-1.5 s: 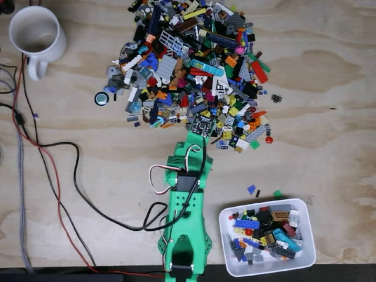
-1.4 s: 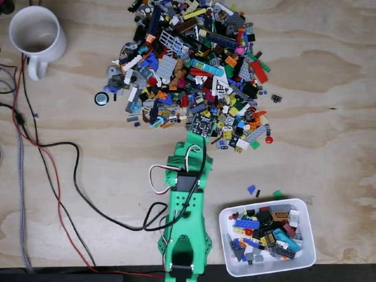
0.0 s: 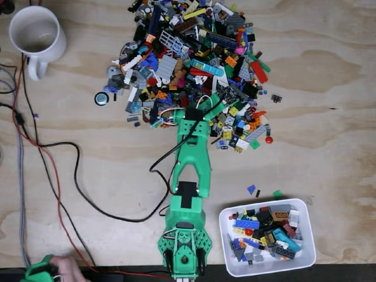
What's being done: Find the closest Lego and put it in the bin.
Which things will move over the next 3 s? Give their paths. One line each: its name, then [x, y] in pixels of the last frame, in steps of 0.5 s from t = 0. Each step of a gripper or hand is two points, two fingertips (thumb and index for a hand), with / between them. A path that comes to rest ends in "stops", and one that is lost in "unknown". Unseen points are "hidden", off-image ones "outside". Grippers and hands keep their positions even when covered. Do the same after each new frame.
human hand: [52, 277]/[46, 260] [43, 279]/[38, 265] [36, 281]/[33, 274] outside outside outside outside
gripper: [199, 134]/[195, 123] [198, 132]/[196, 128] [193, 129]/[191, 124] [223, 144]/[221, 139] [257, 204]/[257, 198] [264, 237]/[266, 228] [282, 195]/[278, 181]

